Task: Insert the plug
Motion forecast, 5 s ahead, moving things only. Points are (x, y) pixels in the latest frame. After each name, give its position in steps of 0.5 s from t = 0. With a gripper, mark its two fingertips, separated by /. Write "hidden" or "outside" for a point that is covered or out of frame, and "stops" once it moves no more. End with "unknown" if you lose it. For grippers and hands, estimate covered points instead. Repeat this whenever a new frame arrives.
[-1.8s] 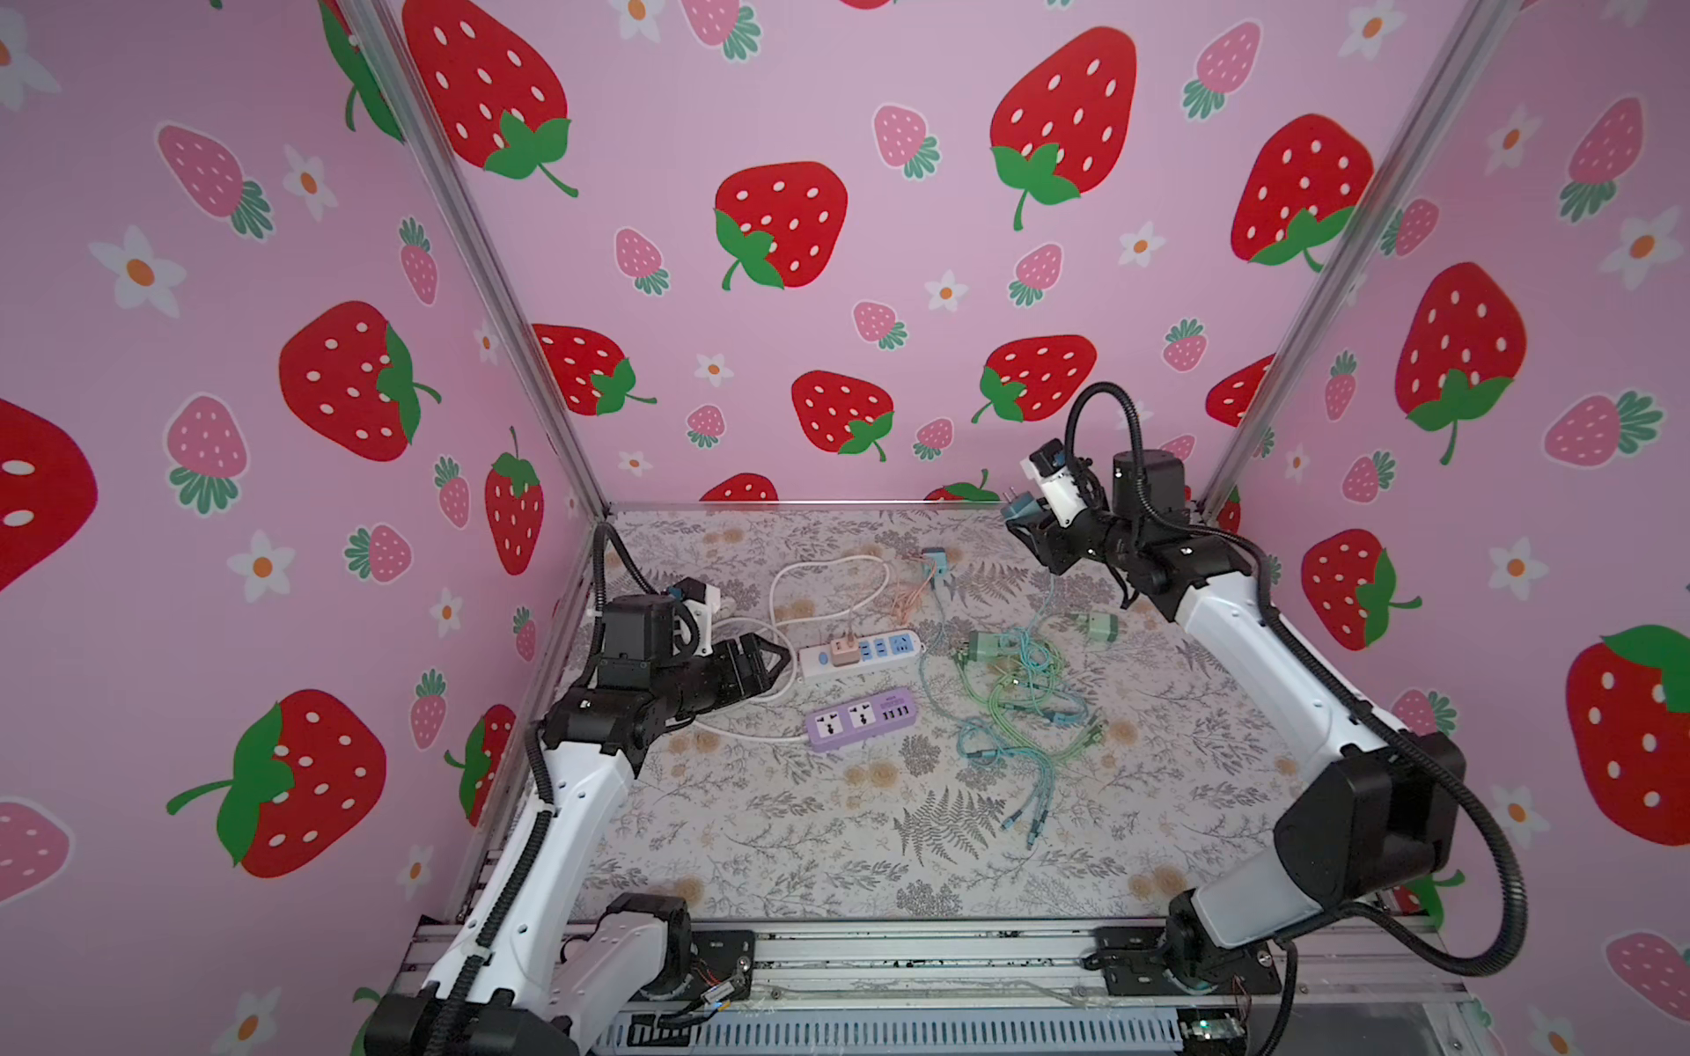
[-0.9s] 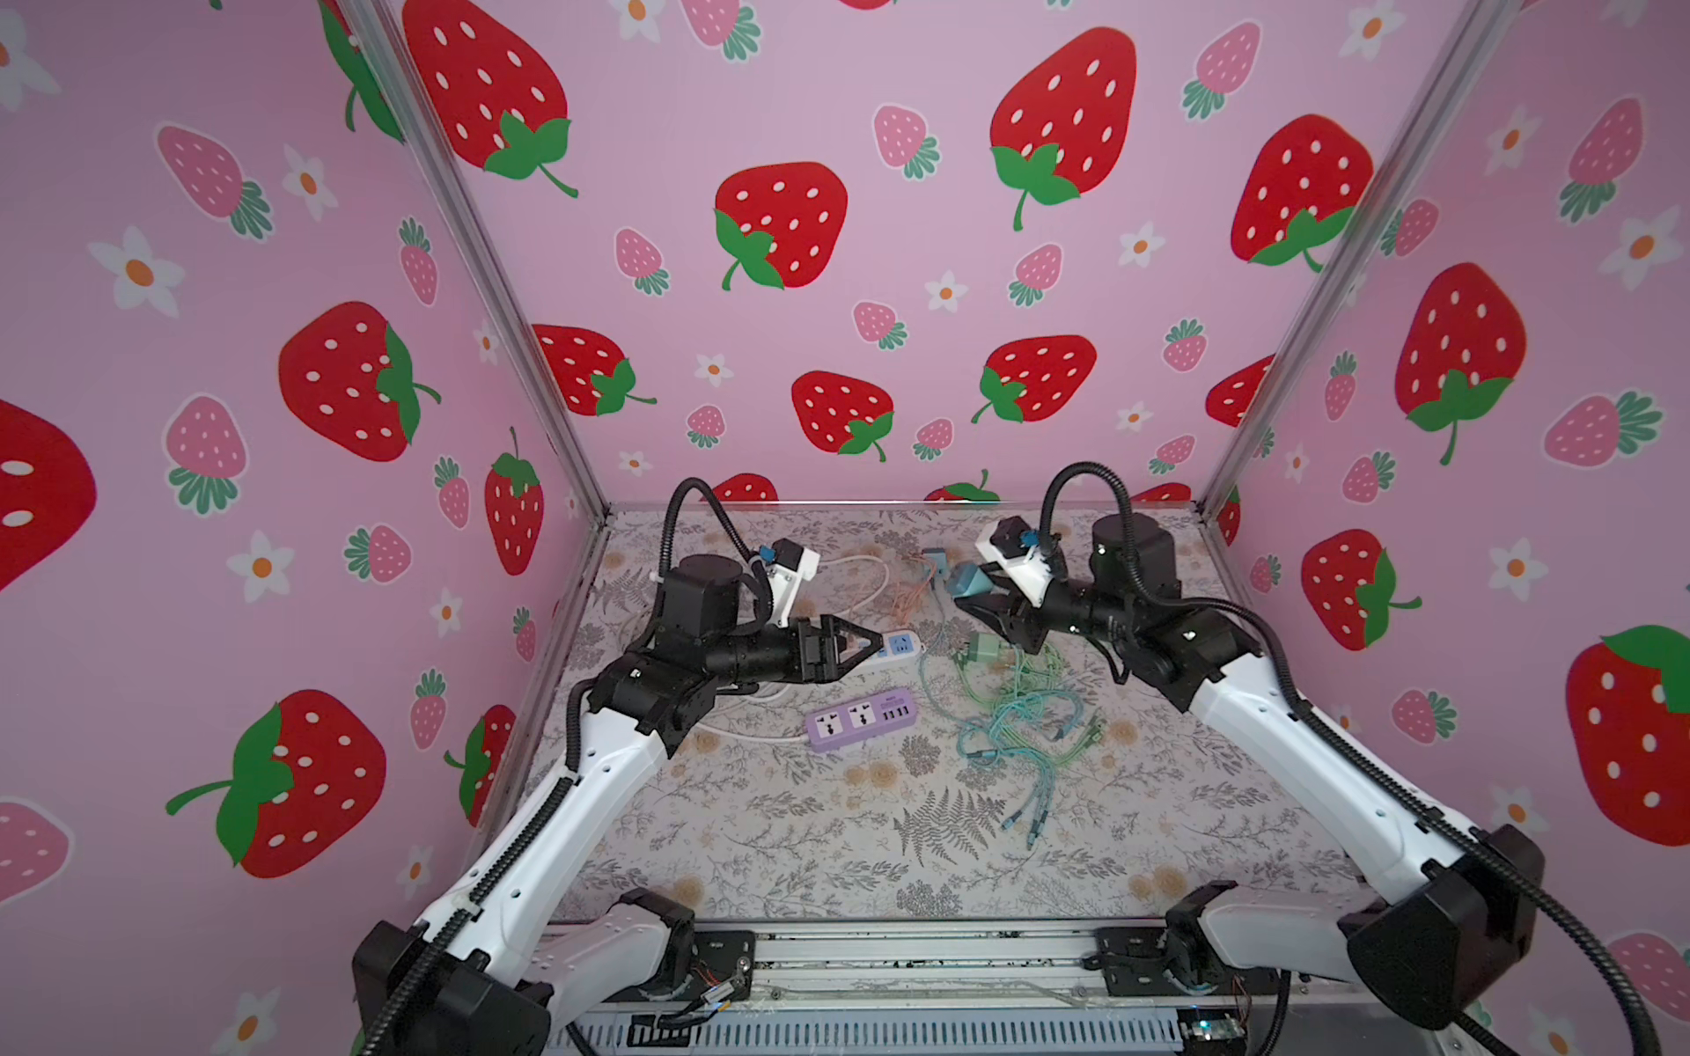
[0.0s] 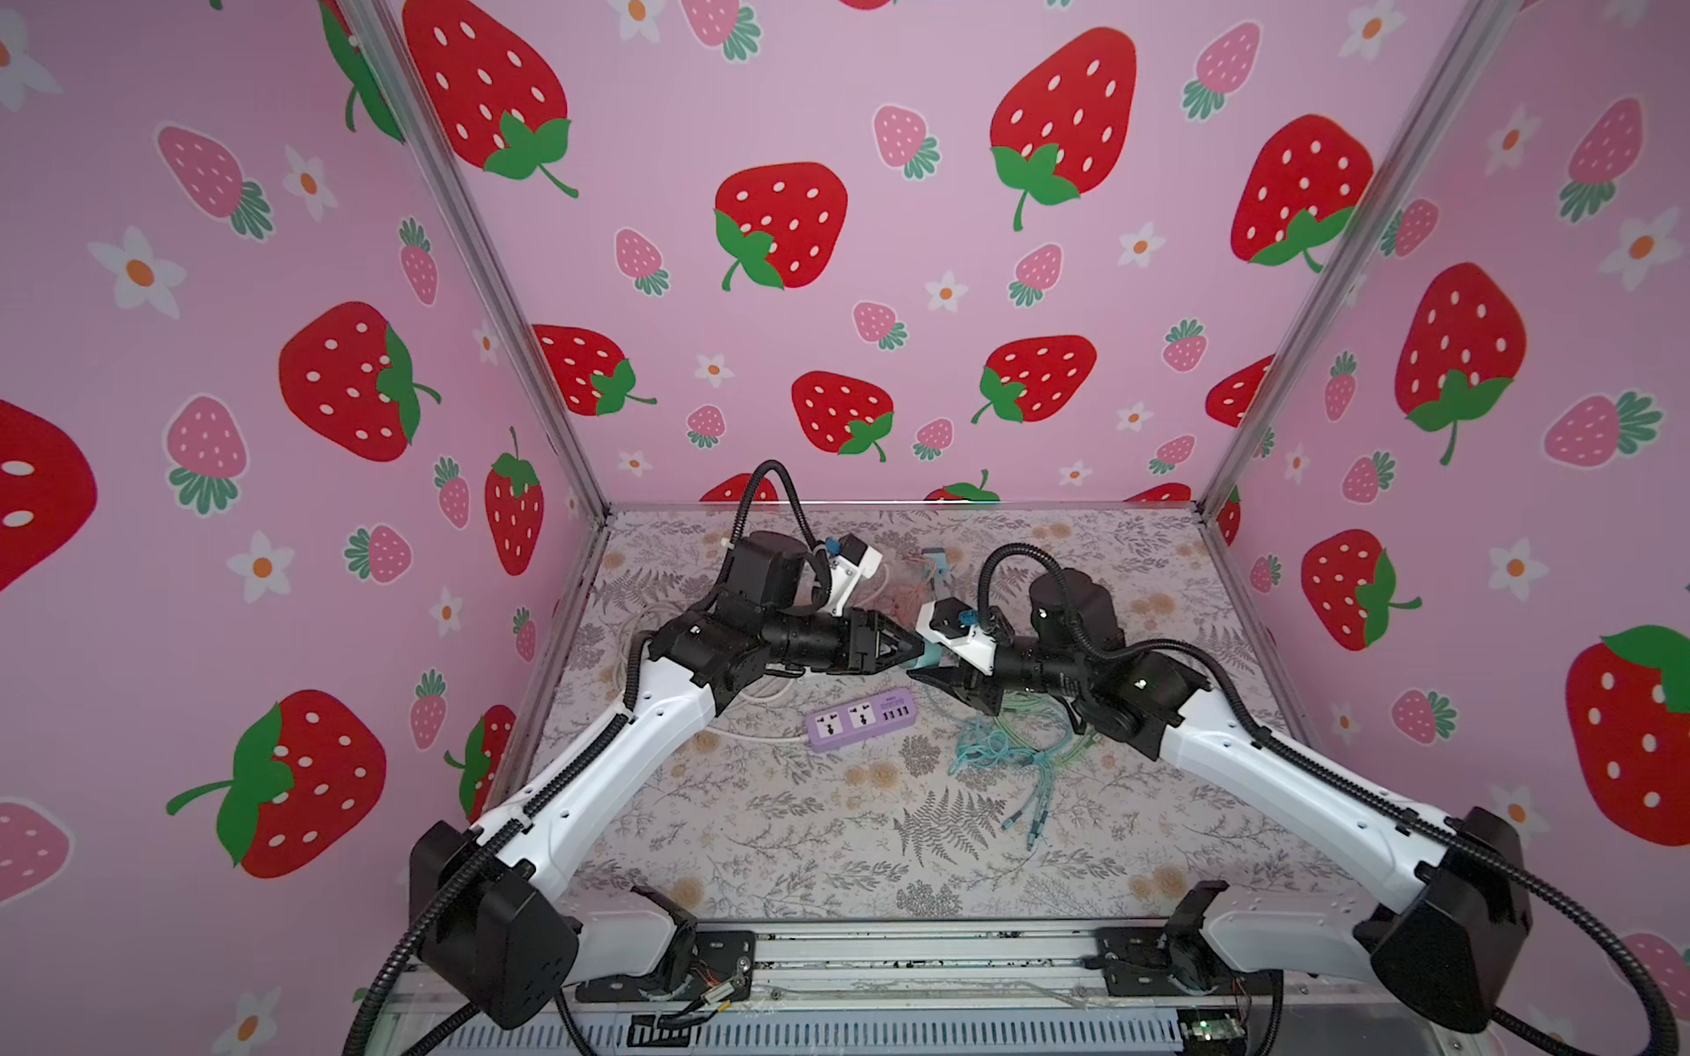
teal charger plug: (927, 649) (927, 649) (927, 642) (929, 620) (941, 601) (947, 588) (953, 589) (953, 586) (953, 588) (949, 559) (956, 488)
left gripper: (927, 642)/(922, 655) (925, 642)/(920, 655) (924, 634)/(919, 647) (924, 612)/(919, 627) (936, 598)/(930, 612) (937, 590)/(932, 603) (943, 594)/(937, 605) (943, 594)/(937, 607) (943, 594)/(937, 609) (903, 602)/(895, 616) (838, 621)/(830, 637)
right gripper: (908, 671)/(932, 644) (908, 671)/(932, 644) (922, 662)/(952, 633) (939, 664)/(970, 630) (931, 643)/(958, 620) (945, 614)/(965, 599) (948, 607)/(969, 599) (950, 605)/(969, 597) (955, 600)/(969, 592) (956, 563)/(969, 553) (962, 493)/(978, 480)

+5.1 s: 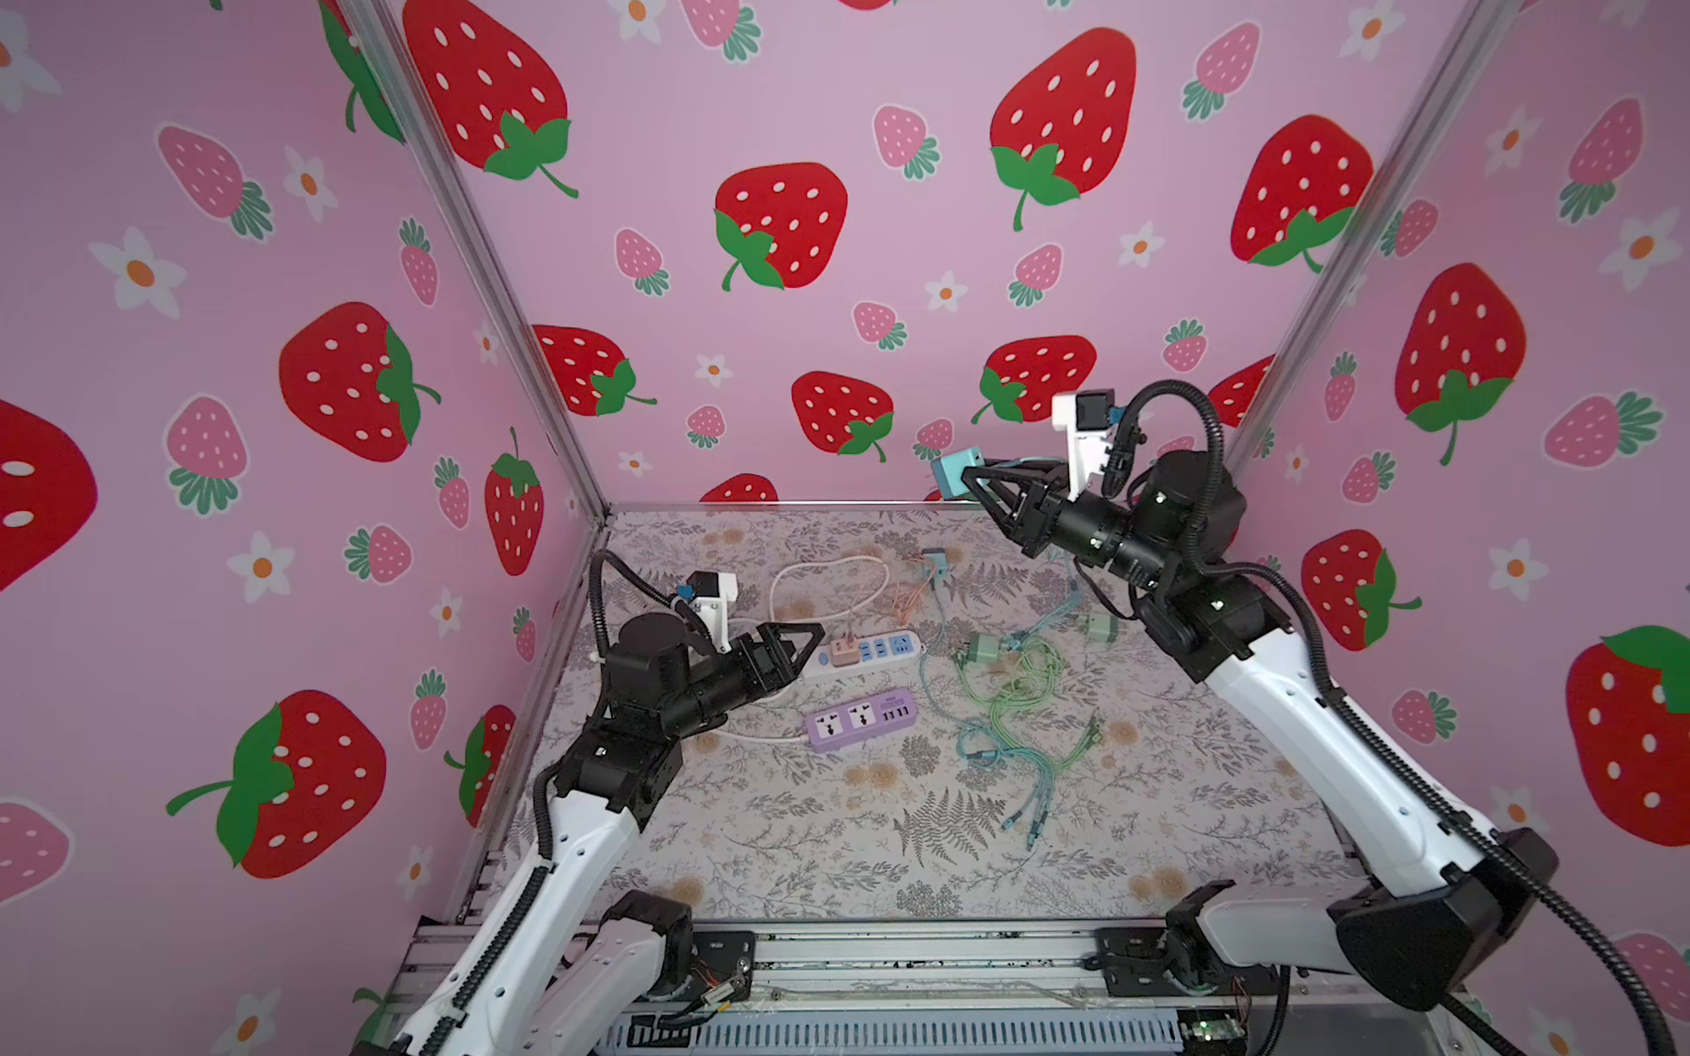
teal charger plug: (959, 473) (960, 471) (917, 468) (886, 516) (863, 558) (875, 579) (887, 599) (879, 619) (879, 634) stops
left gripper: (824, 626)/(816, 642) (807, 640)/(799, 657) (797, 653)/(789, 671) (794, 667)/(786, 684) (793, 675)/(786, 691) (798, 660)/(792, 674) (803, 644)/(798, 657) stops
right gripper: (964, 478)/(980, 465) (961, 476)/(977, 463) (917, 472)/(932, 459) (886, 518)/(900, 505) (863, 558)/(876, 545) (874, 579)/(887, 566) (885, 599)/(898, 586) (874, 623)/(887, 610) (874, 641)/(889, 630) stops

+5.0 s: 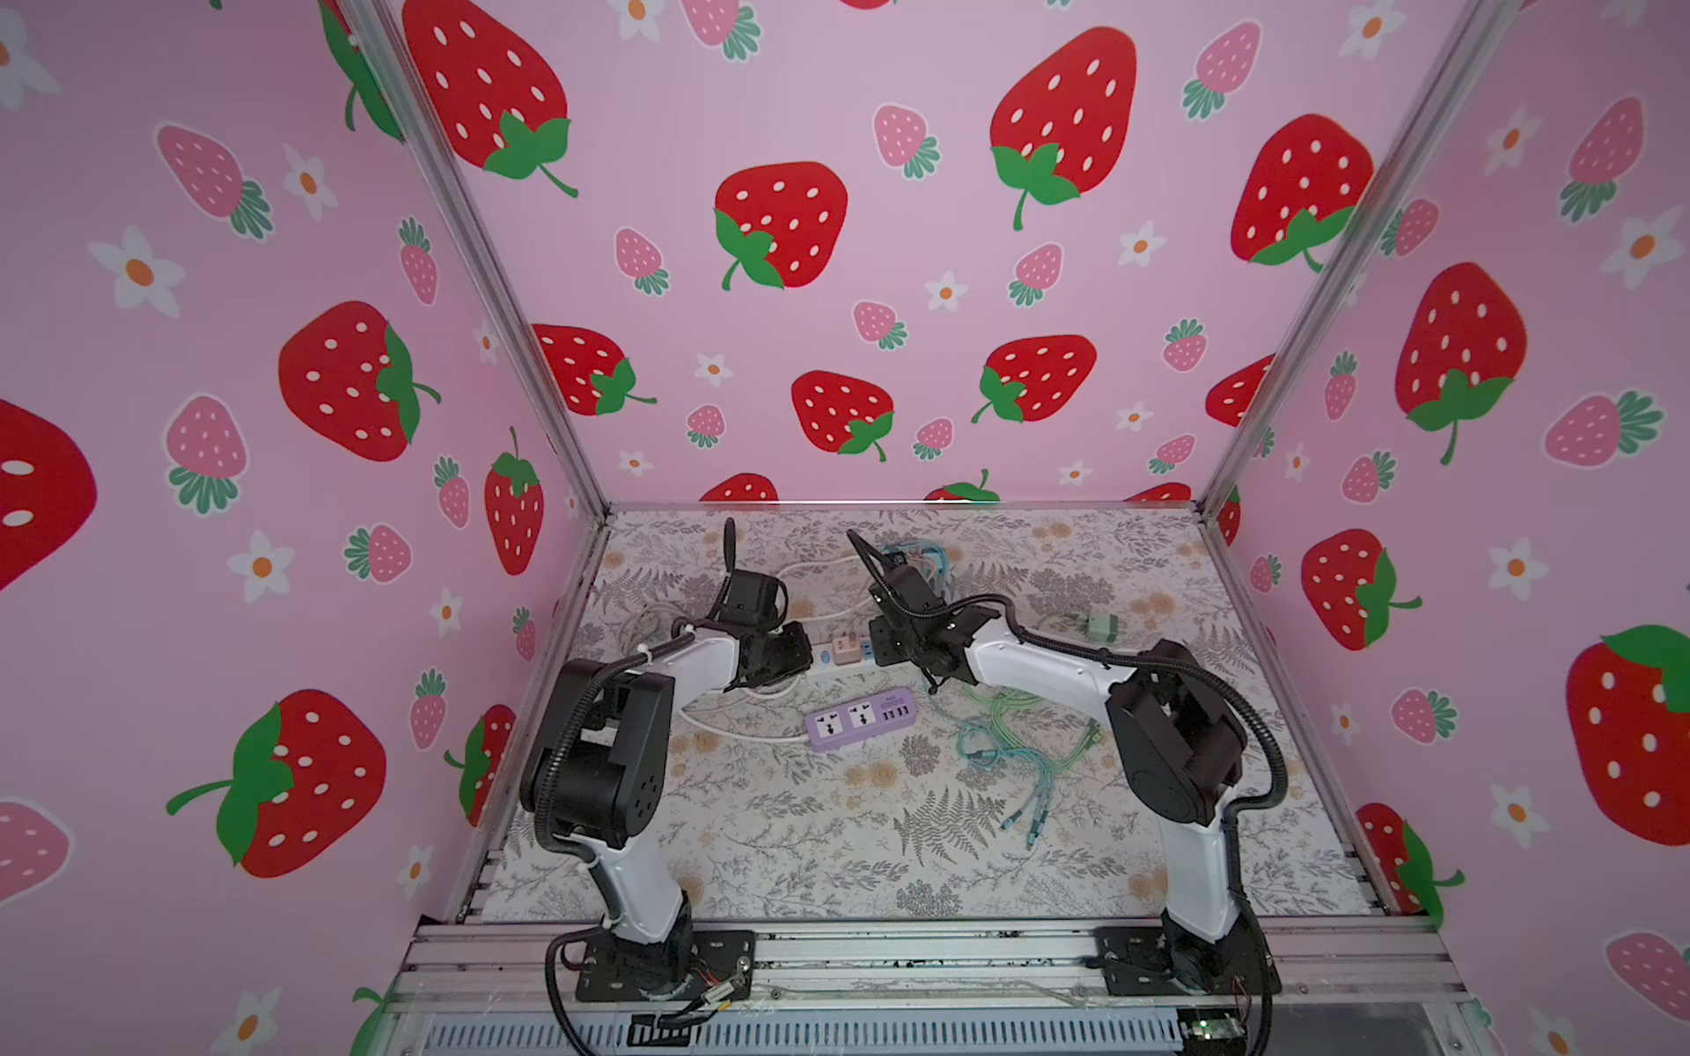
left gripper: (811, 655)/(805, 668) (811, 655)/(805, 668) (811, 655)/(805, 668) (811, 655)/(805, 668) (808, 668)/(803, 681) (798, 676)/(792, 692) (790, 671)/(785, 686) (793, 663)/(787, 679) (794, 657)/(789, 673) (789, 667)/(784, 683) (785, 674)/(780, 690)
right gripper: (874, 649)/(890, 639) (874, 649)/(890, 639) (869, 649)/(885, 639) (866, 649)/(882, 639) (866, 657)/(882, 647) (858, 676)/(879, 665) (862, 680)/(886, 669) (892, 675)/(913, 663) (966, 661)/(988, 650) stops

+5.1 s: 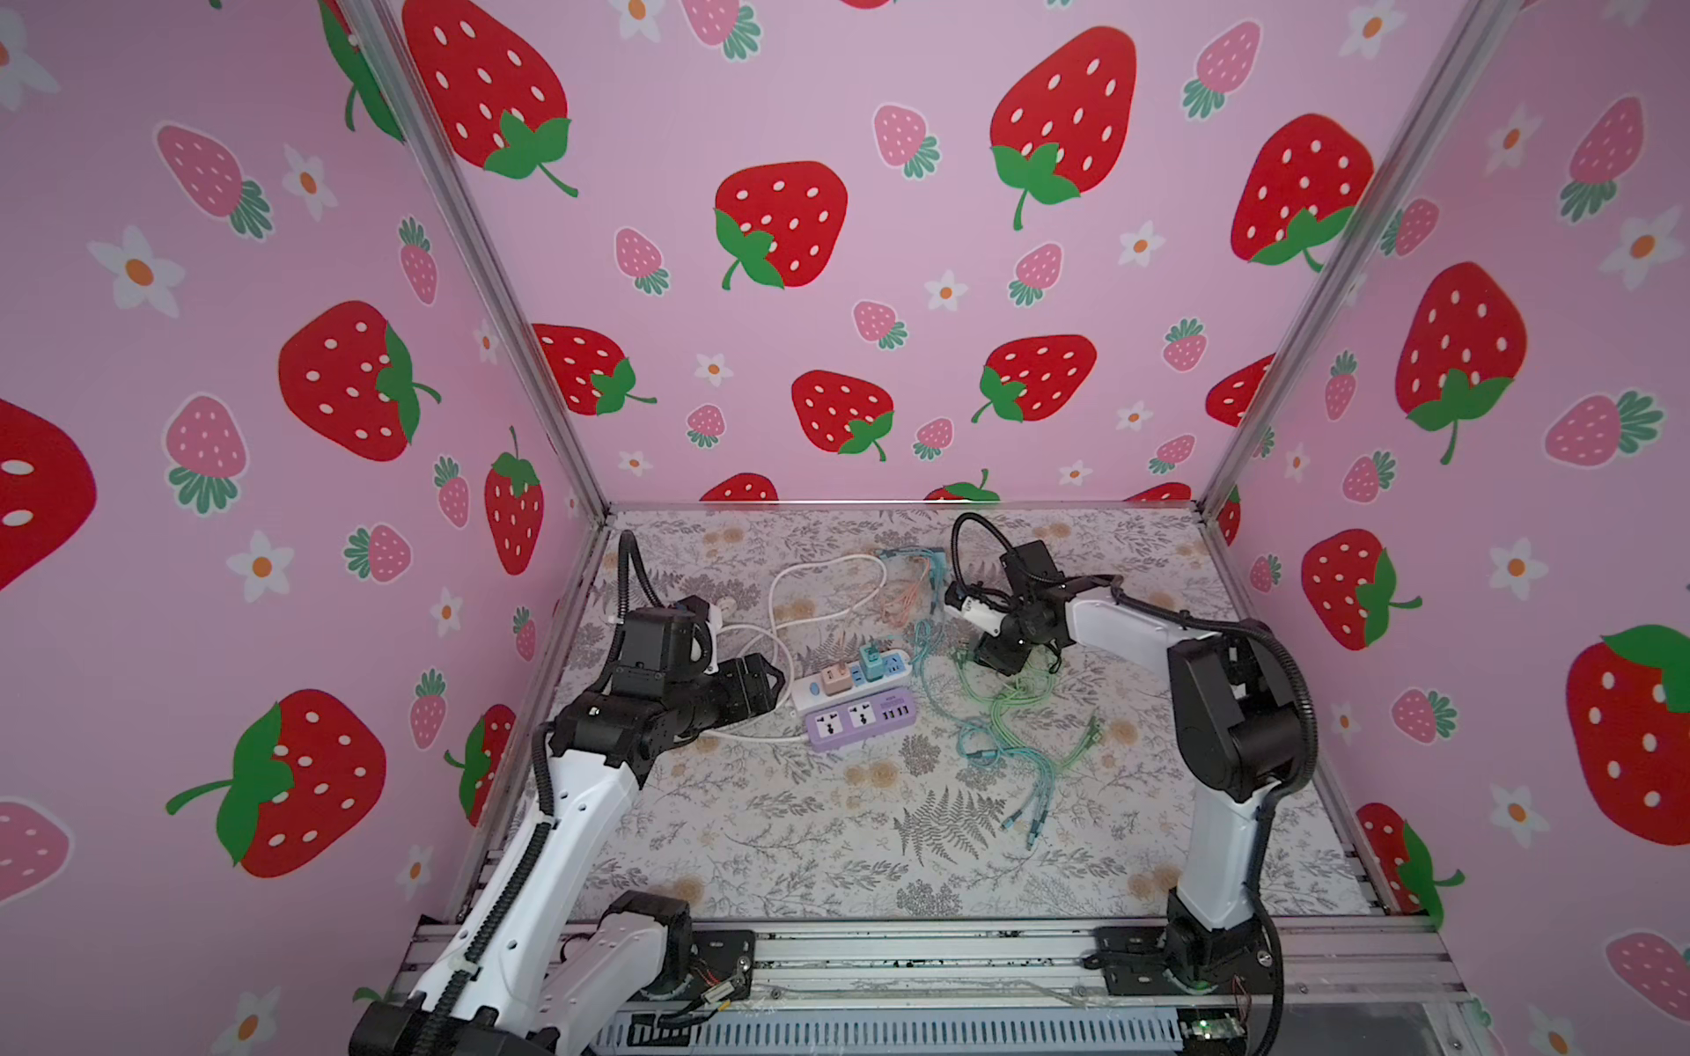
light green charger plug: (988, 647) (988, 647) (990, 634) (1024, 531) (997, 546) (959, 593) (934, 626) (923, 637) (922, 634) (933, 608) (942, 598)
left gripper: (784, 676)/(779, 692) (784, 676)/(779, 692) (790, 676)/(784, 692) (805, 660)/(798, 676) (852, 637)/(844, 651) (890, 629)/(883, 642) (913, 630)/(907, 644) (920, 629)/(915, 642) (917, 626)/(911, 639) (928, 601)/(922, 614) (936, 592)/(931, 605)
right gripper: (974, 657)/(998, 649) (974, 655)/(998, 647) (980, 639)/(1001, 631) (1017, 541)/(1035, 525) (985, 562)/(1006, 541) (943, 610)/(967, 587) (916, 646)/(942, 620) (917, 658)/(946, 626) (935, 655)/(969, 614) (947, 675)/(974, 644) (966, 633)/(981, 613)

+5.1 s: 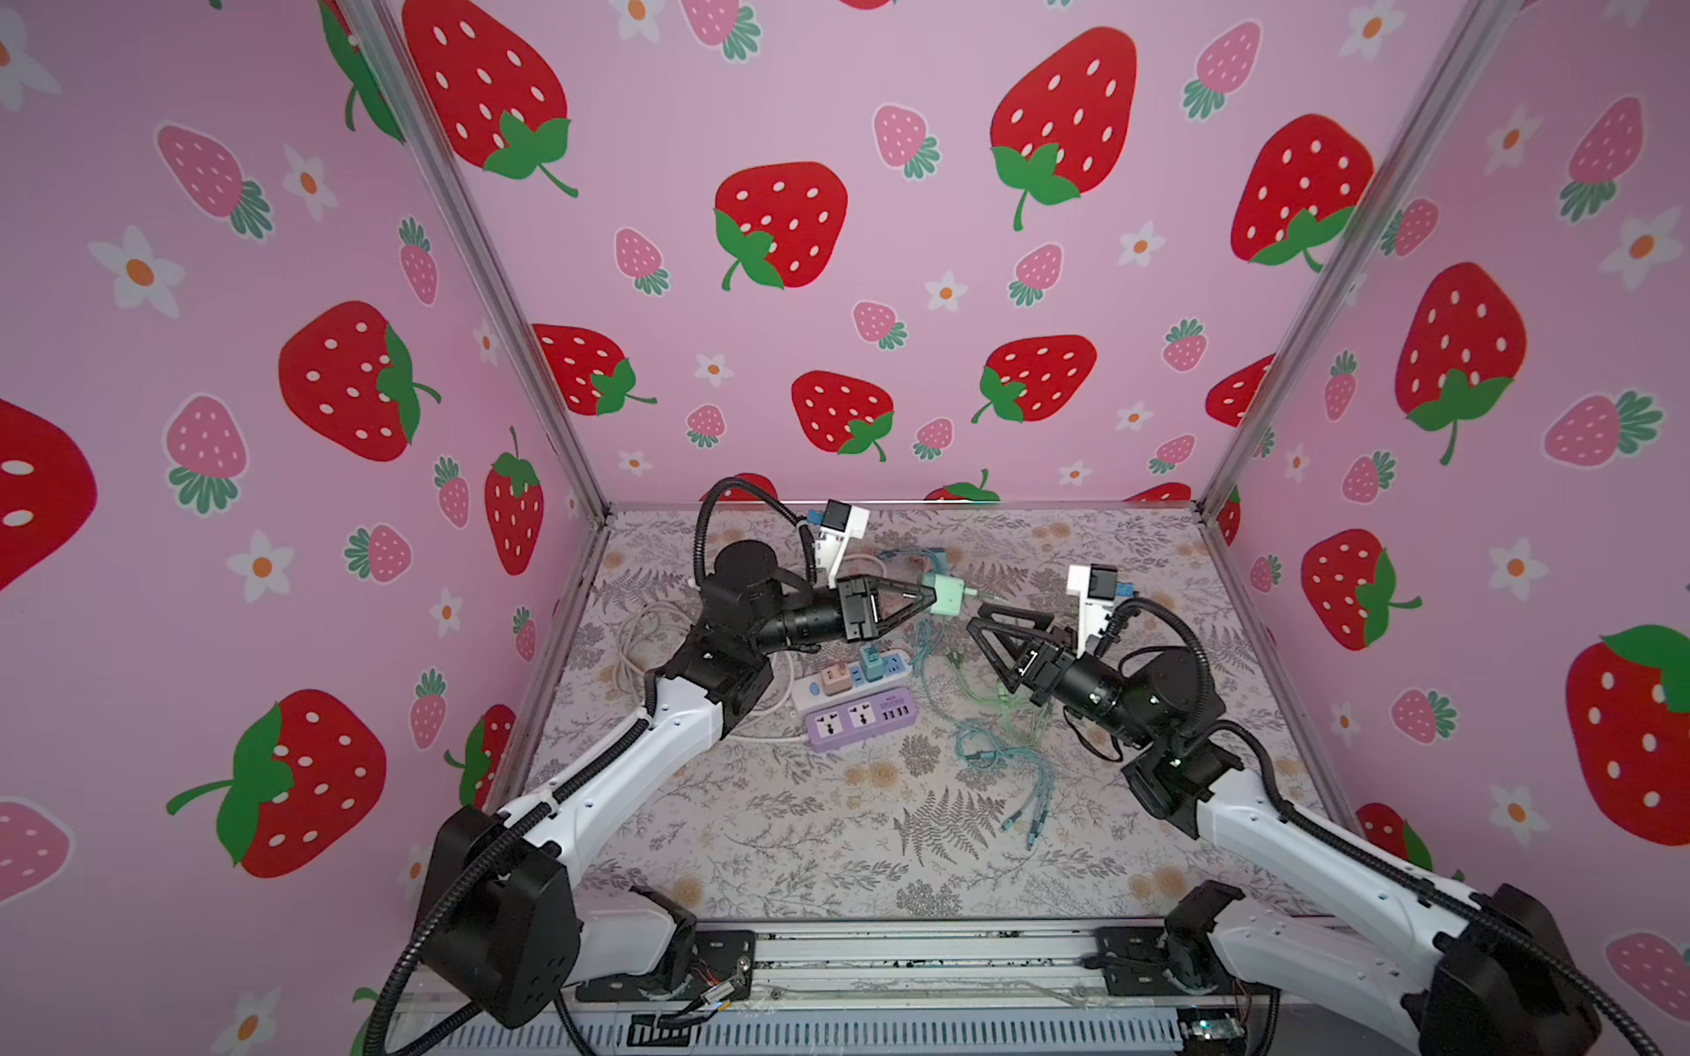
light green charger plug: (943, 597) (959, 603) (963, 605) (959, 593) (954, 549) (954, 506) (945, 493) (940, 503) (939, 553) (938, 614) (920, 646)
left gripper: (937, 591)/(932, 605) (950, 599)/(945, 612) (952, 602)/(947, 616) (935, 603)/(929, 619) (878, 606)/(870, 622) (816, 615)/(809, 631) (797, 636)/(791, 652) (795, 661)/(787, 677) (797, 679)/(788, 694) stops
right gripper: (969, 626)/(982, 607) (960, 622)/(978, 608) (959, 619)/(979, 610) (958, 605)/(975, 597) (956, 561)/(973, 549) (954, 518)/(971, 505) (944, 502)/(961, 489) (937, 512)/(955, 498) (937, 563)/(953, 548) (937, 625)/(951, 609) (918, 658)/(931, 641)

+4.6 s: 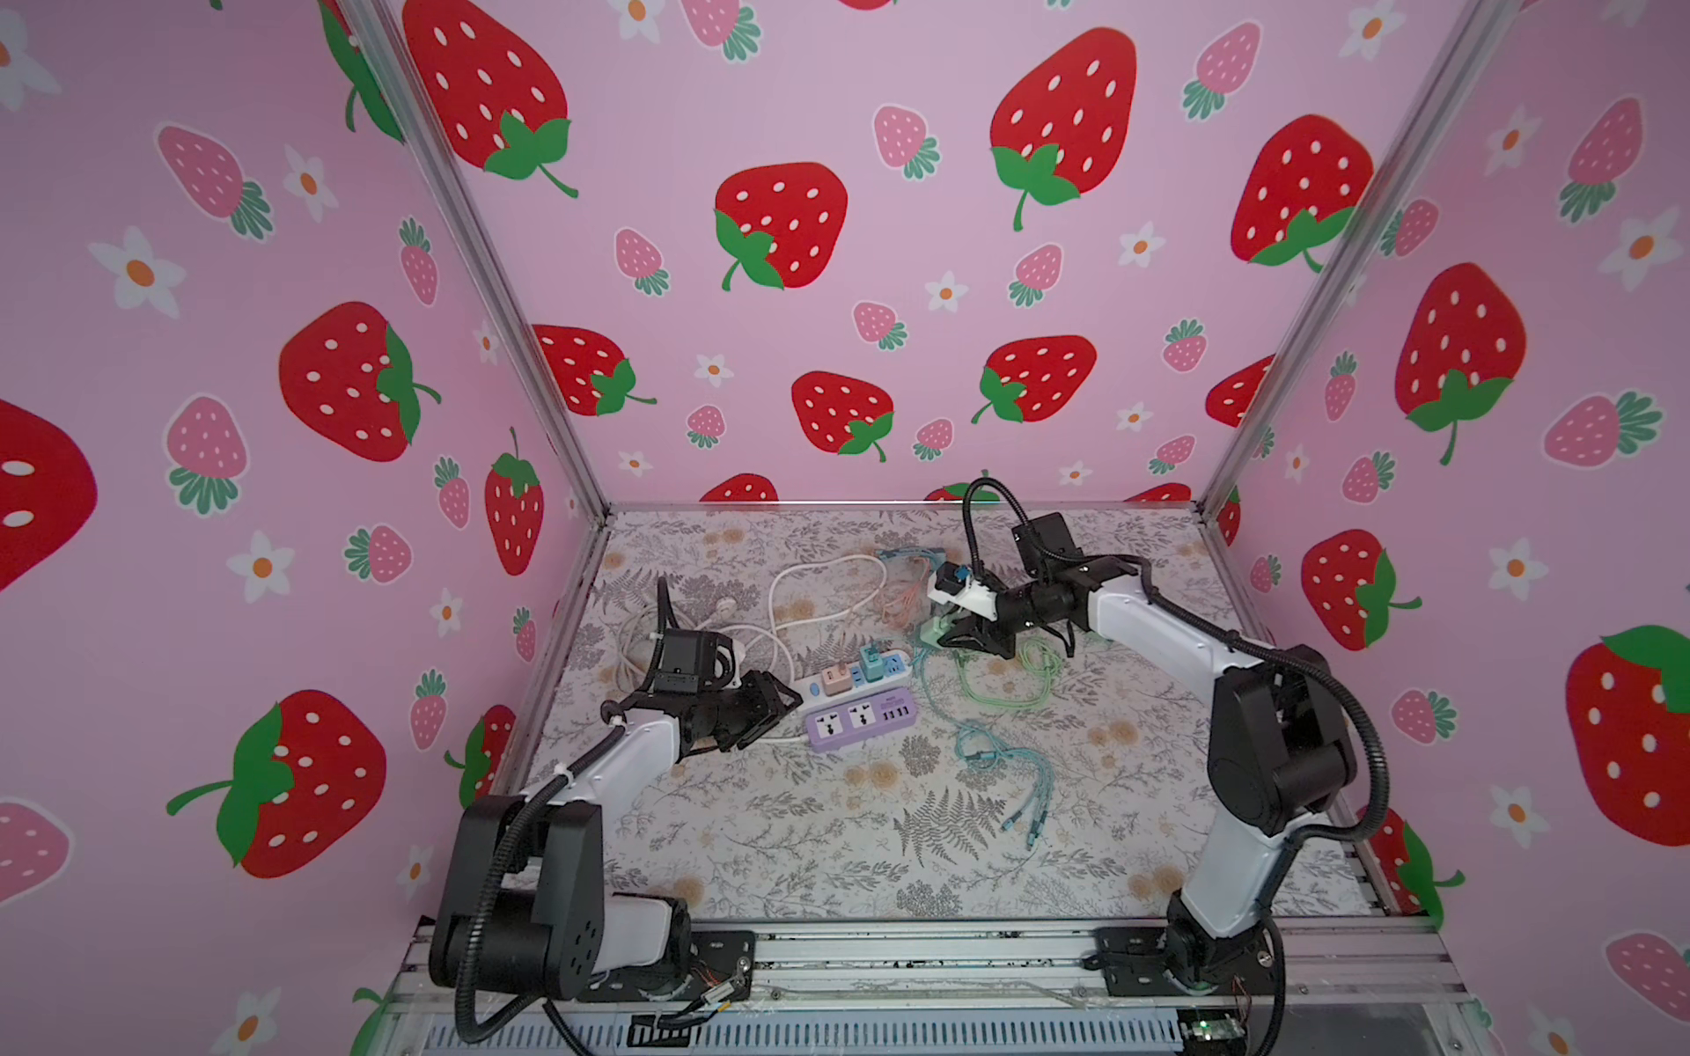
light green charger plug: (937, 631) (913, 652) (902, 656) stops
right gripper: (937, 642)/(951, 626) (911, 664)/(924, 646) (900, 668)/(914, 650) stops

